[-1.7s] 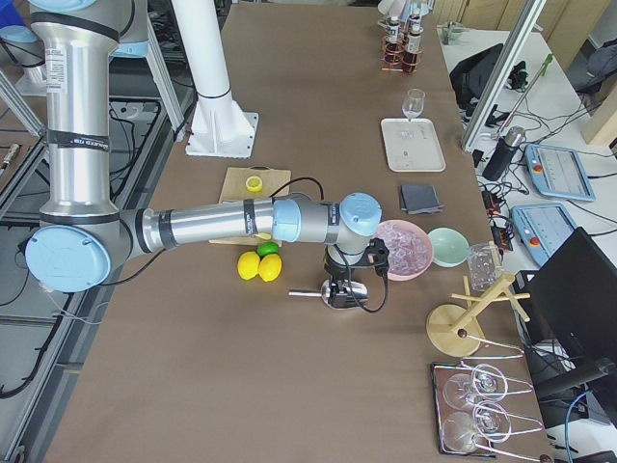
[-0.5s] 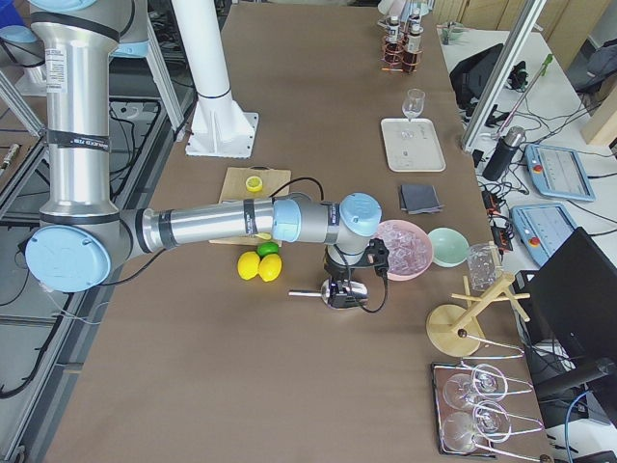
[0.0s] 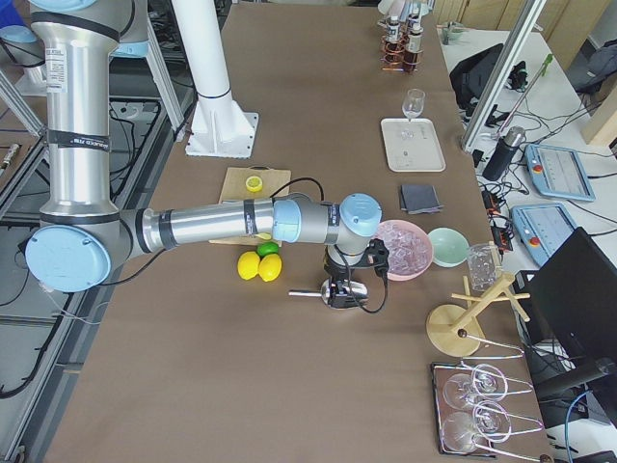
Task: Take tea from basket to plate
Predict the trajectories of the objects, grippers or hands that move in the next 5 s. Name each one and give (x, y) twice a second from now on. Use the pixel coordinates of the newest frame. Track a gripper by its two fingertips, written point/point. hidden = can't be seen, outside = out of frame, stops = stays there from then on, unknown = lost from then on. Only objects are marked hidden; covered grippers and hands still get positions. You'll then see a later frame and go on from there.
copper wire basket: (400, 50) (392, 41) (383, 32) (375, 23) (376, 28) (375, 28) (374, 24) (372, 20) (366, 33) (358, 51) (348, 68)
tea bottle: (412, 49) (405, 40) (398, 31) (392, 23) (393, 27) (393, 27) (391, 24) (390, 20) (383, 35) (374, 54) (364, 73)
tea bottle: (392, 41) (384, 32) (376, 22) (368, 14) (368, 18) (367, 19) (365, 15) (364, 11) (357, 24) (348, 41) (338, 58)
tea bottle: (411, 37) (400, 28) (390, 20) (381, 13) (381, 16) (381, 16) (379, 13) (377, 9) (371, 18) (364, 30) (354, 43)
robot's left gripper: outside outside outside outside outside outside outside outside outside (366, 2)/(361, 2) (354, 14)/(349, 15)

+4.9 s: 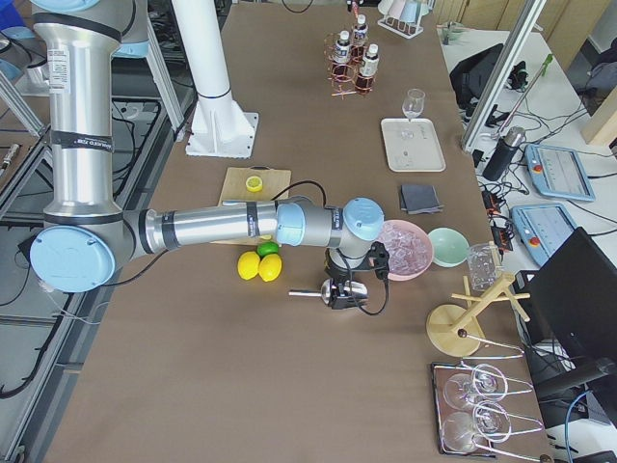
copper wire basket: (351, 66) (326, 82) (322, 92) (329, 98) (335, 104) (319, 106) (303, 108) (290, 110) (309, 116) (311, 117) (305, 116)
tea bottle: (367, 70) (346, 88) (342, 96) (347, 98) (351, 101) (336, 108) (321, 115) (309, 121) (326, 120) (325, 119) (318, 121)
tea bottle: (340, 56) (319, 71) (315, 82) (318, 89) (322, 97) (308, 99) (294, 101) (283, 103) (298, 107) (299, 108) (295, 107)
tea bottle: (358, 41) (334, 61) (329, 70) (333, 74) (337, 77) (325, 82) (312, 88) (302, 93) (317, 94) stops
robot's left gripper: (356, 13)/(351, 13) (345, 27)/(340, 27) (337, 35)/(331, 35) (328, 45)/(322, 45) (319, 52)/(313, 52) (312, 58)/(306, 58) (312, 59)/(306, 59) (311, 60)/(305, 60) stops
robot's right gripper: (328, 273)/(332, 304) (327, 274)/(331, 305) (326, 276)/(329, 307) (327, 277)/(330, 308) (330, 274)/(334, 304) (334, 247)/(341, 277) (347, 211)/(346, 239) (360, 169)/(355, 192) (364, 148)/(355, 168) (363, 133)/(350, 151) (359, 129)/(345, 146)

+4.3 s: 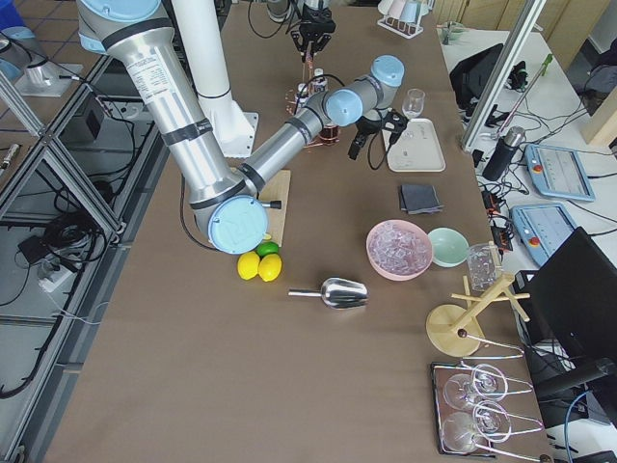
copper wire basket: (313, 117) (307, 116) (301, 116) (296, 116) (296, 116) (295, 116) (295, 117) (295, 116) stops
tea bottle: (329, 119) (322, 120) (314, 121) (308, 123) (308, 123) (308, 123) (308, 122) (316, 111) (323, 100) (350, 100) (382, 106)
tea bottle: (302, 108) (297, 107) (292, 106) (287, 105) (287, 105) (287, 106) (286, 106) hidden hidden hidden (286, 104)
tea bottle: (319, 94) (315, 94) (311, 94) stops
robot's right gripper: (364, 140)/(353, 159) (360, 130)/(346, 147) (358, 123)/(343, 139) (342, 103)/(325, 117) (328, 96)/(313, 108) (324, 98)/(312, 108) (318, 101)/(309, 108) (318, 100)/(312, 105) (328, 83)/(321, 88) (346, 61)/(339, 67) (386, 77)/(379, 82)

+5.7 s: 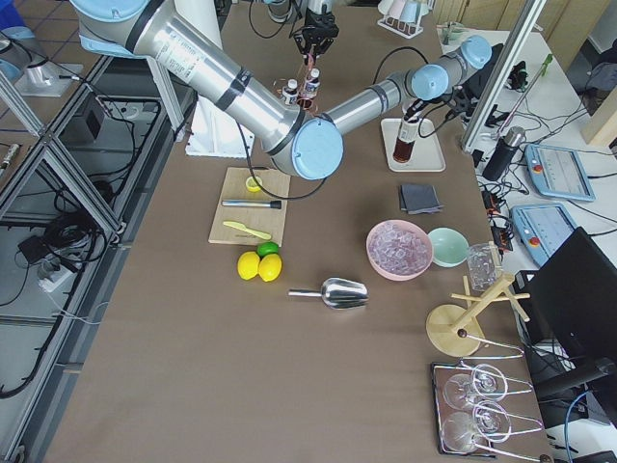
copper wire basket: (296, 109) (301, 99) (306, 88) (319, 76) (337, 62) (351, 50) (360, 42) (369, 34) (380, 30) (392, 31) (393, 35)
tea bottle: (288, 103) (296, 95) (304, 86) (316, 72) (331, 53) (343, 39) (352, 32) (361, 25) (371, 22) (383, 23) (385, 27)
tea bottle: (309, 92) (315, 84) (321, 77) (333, 63) (349, 44) (362, 31) (370, 25) (378, 19) (387, 17) (397, 18) (398, 23)
robot's left gripper: (314, 65)/(308, 65) (318, 59)/(312, 59) (327, 49)/(321, 49) (341, 23)/(335, 24) (355, 4)/(349, 4) outside outside outside outside outside outside
robot's right gripper: (414, 110)/(407, 116) (419, 110)/(413, 116) (414, 107)/(410, 114) (414, 106)/(410, 113) (414, 110)/(411, 117) (416, 114)/(413, 121) (418, 109)/(411, 125) (412, 98)/(405, 117) (390, 121)/(385, 142) (355, 167)/(353, 191) (330, 234)/(331, 261)

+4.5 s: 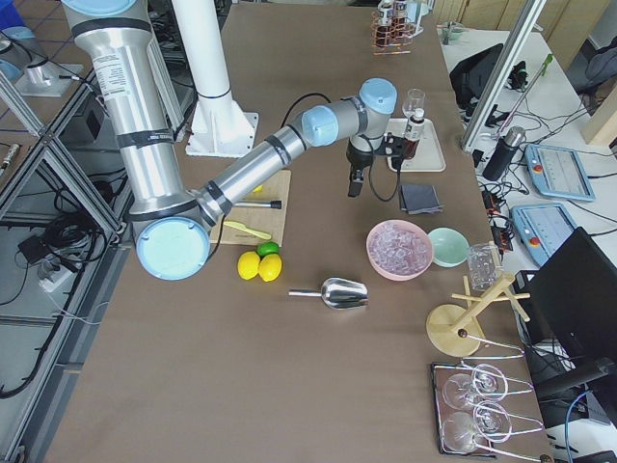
copper wire basket: (393, 31) (393, 35) (393, 40) (396, 44) (403, 47) (409, 50) stops
tea bottle: (384, 23) (385, 27) (386, 32) (389, 36) (396, 40) (401, 44) stops
tea bottle: (398, 18) (399, 23) (399, 28) (401, 32) (408, 34) (414, 36) stops
robot's right gripper: (354, 170)/(352, 195) (329, 239)/(330, 266) (316, 274)/(316, 306) (317, 275)/(316, 308) (322, 277)/(321, 310) (322, 276)/(323, 309) (325, 268)/(323, 301) (328, 264)/(326, 298) (328, 261)/(329, 295) (327, 258)/(330, 290) (327, 254)/(332, 283)

